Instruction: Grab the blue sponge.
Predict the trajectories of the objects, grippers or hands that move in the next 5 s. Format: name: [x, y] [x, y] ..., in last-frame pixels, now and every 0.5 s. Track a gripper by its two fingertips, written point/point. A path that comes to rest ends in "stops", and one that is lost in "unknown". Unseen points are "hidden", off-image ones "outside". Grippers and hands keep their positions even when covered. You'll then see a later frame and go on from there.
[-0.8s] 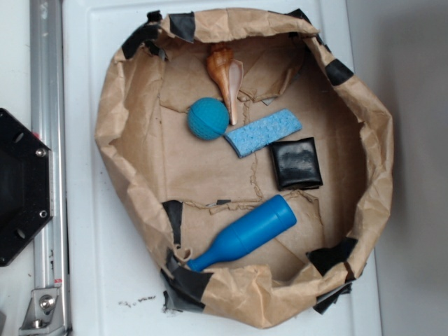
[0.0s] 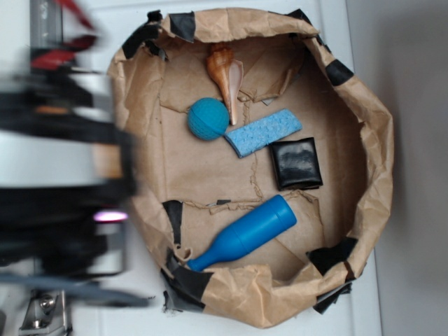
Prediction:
blue sponge: [263, 132] [264, 132] [267, 129] hidden hidden [278, 109] [277, 110] [284, 112] [290, 115] [290, 121] [282, 134]
teal ball: [208, 118] [207, 119] [201, 121] [190, 127] [173, 135] [194, 139] [217, 135] [228, 132] [232, 134] [232, 134] [220, 142]
brown conch shell: [225, 77] [225, 77] [223, 76] [219, 74] [206, 73] [194, 73] [194, 73] [198, 72] [202, 72] [199, 73] [197, 73]
black wallet: [296, 164] [296, 164] [296, 164] [296, 164] [296, 164] [296, 164] [298, 164] [313, 162] [320, 161] [314, 161] [314, 159]
robot's right gripper: [117, 98]/[131, 197] [244, 89]/[246, 159] [229, 69]/[237, 130] [242, 92]/[255, 132] [232, 102]/[243, 133] [225, 80]/[246, 139] [246, 71]/[277, 123] [267, 71]/[301, 118] [274, 64]/[305, 112] [270, 78]/[293, 116] [252, 103]/[263, 133]

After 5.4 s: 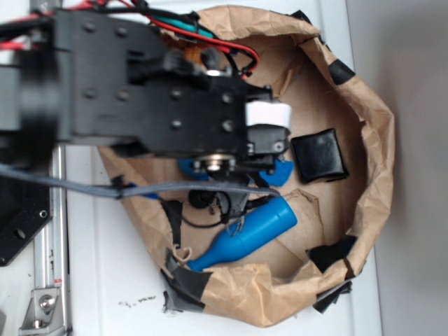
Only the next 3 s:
teal ball: [196, 158] [193, 157] [192, 156] [192, 156] hidden hidden [192, 141]
blue plastic bottle: [248, 233] [248, 233] [250, 246] [255, 269] [254, 254] [253, 245] [251, 236]
robot's right gripper: [236, 127]/[241, 147] [234, 115]/[240, 144] [270, 118]/[263, 174] [267, 141]/[260, 198] [255, 146]/[252, 187] [236, 122]/[240, 173] [239, 93]/[246, 150]

